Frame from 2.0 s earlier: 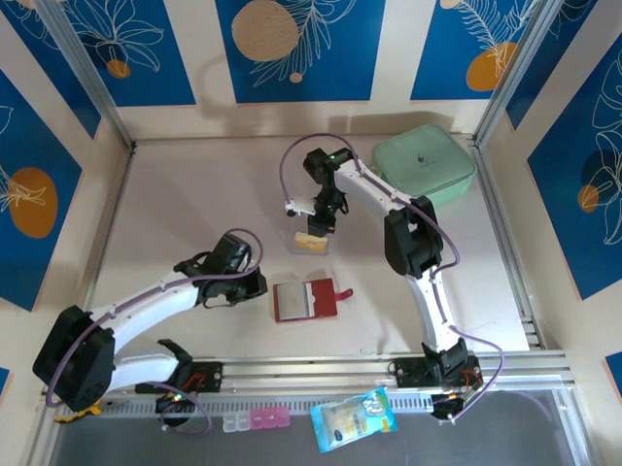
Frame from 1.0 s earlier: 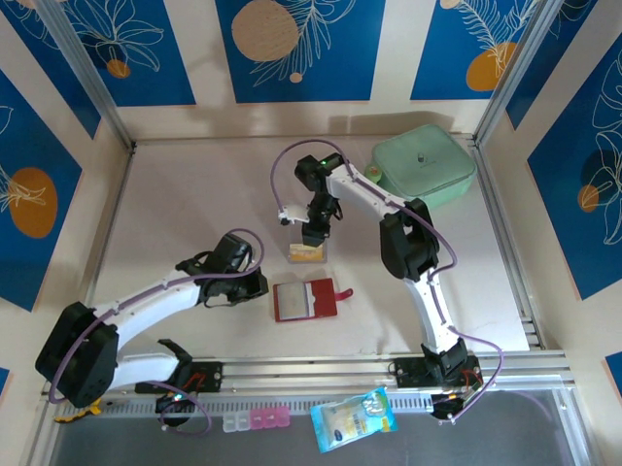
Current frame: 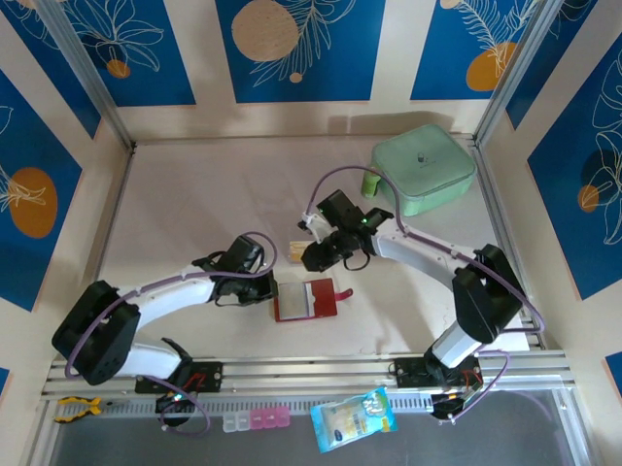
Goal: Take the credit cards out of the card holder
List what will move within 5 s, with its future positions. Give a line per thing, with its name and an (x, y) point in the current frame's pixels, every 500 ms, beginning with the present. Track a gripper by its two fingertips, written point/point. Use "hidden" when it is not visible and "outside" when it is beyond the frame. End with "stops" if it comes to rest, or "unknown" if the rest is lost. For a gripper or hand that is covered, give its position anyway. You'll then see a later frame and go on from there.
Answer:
robot's right gripper: (307, 264)/(310, 262) (312, 274)/(316, 274) (299, 276)/(310, 278) (291, 292)/(301, 294) (292, 297)/(302, 298) (298, 295)/(308, 296) (302, 298)/(311, 299) (304, 298)/(311, 299) (306, 298)/(310, 299) stops

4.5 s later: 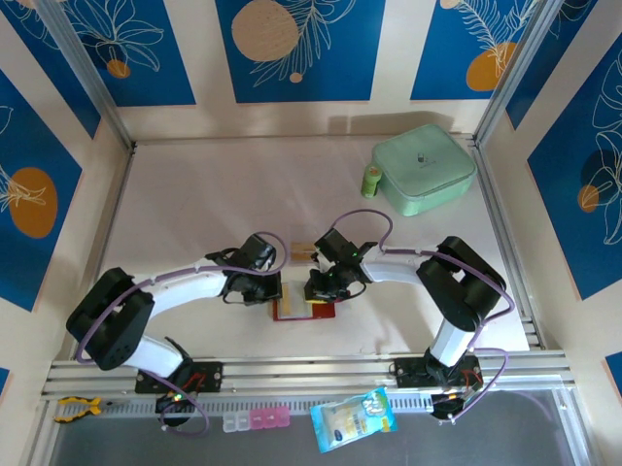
robot's left gripper: (279, 296)/(279, 296) (286, 297)/(287, 297) (289, 295)/(290, 295) (299, 292)/(300, 292) (314, 296)/(315, 295) (306, 291)/(307, 291) (284, 298)/(284, 297) stops
robot's right gripper: (309, 299)/(311, 299) (309, 299)/(312, 300) (309, 299)/(312, 300) (318, 290)/(324, 290) (337, 281)/(344, 282) (331, 286)/(338, 288) (314, 294)/(321, 295) (306, 296)/(313, 297) (300, 295)/(306, 297) stops

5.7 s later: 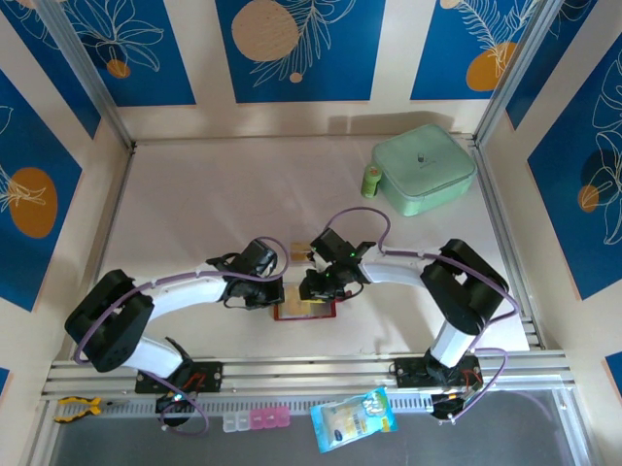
gold credit card: (298, 300) (298, 300) (298, 300) (299, 300) (299, 300) (300, 299) (301, 297) (307, 296) (320, 290) (319, 263) (314, 238)
robot's right gripper: (304, 298)/(310, 298) (305, 292)/(311, 293) (309, 294)/(316, 295) (307, 298)/(315, 299) (305, 298)/(313, 300) (304, 299)/(309, 300) (308, 297)/(309, 297) (316, 295)/(317, 295) (328, 288)/(328, 288) (327, 261)/(328, 261) (322, 235)/(322, 235)

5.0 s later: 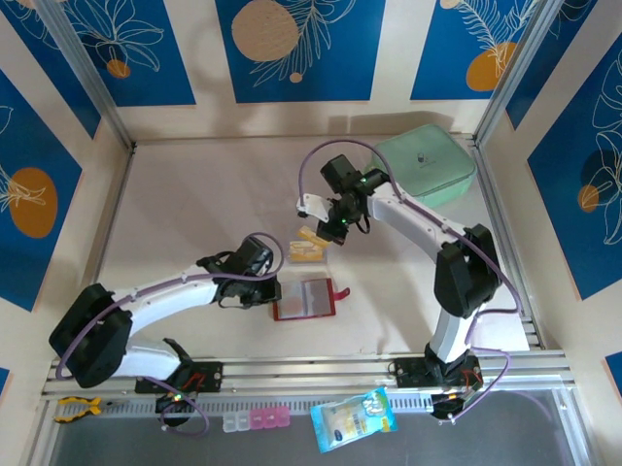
gold credit card: (314, 238) (310, 241) (308, 250) stops
robot's right gripper: (322, 235)/(322, 235) (317, 235)/(317, 235) (319, 235)/(319, 232) (315, 254)/(317, 252) (314, 275)/(318, 275) (298, 284)/(307, 286) (292, 293)/(301, 294) (289, 298)/(298, 299) (293, 298)/(302, 300) (296, 298)/(305, 299) (300, 298)/(307, 300)

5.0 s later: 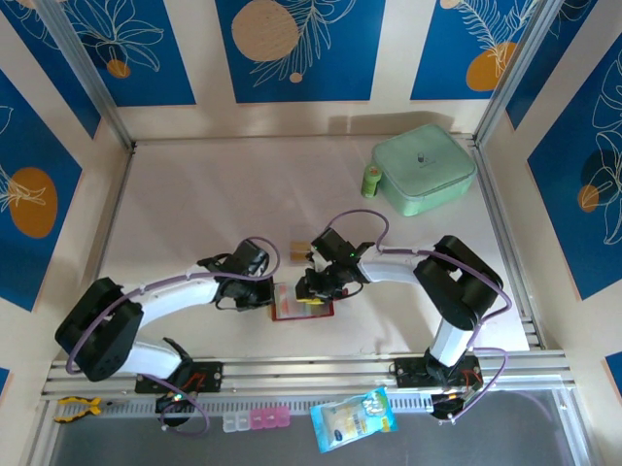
robot's left gripper: (271, 301)/(271, 301) (279, 298)/(286, 296) (288, 298)/(294, 296) (299, 288)/(306, 286) (312, 289)/(322, 286) (313, 289)/(324, 286) (298, 291)/(306, 288) (284, 298)/(288, 297) (280, 300)/(282, 299) stops
robot's right gripper: (300, 298)/(307, 300) (301, 298)/(308, 299) (303, 296)/(311, 298) (314, 285)/(321, 287) (334, 280)/(342, 283) (334, 281)/(342, 284) (320, 289)/(327, 291) (304, 296)/(310, 297) (306, 300)/(311, 301) (303, 296)/(307, 297) (298, 294)/(303, 295)

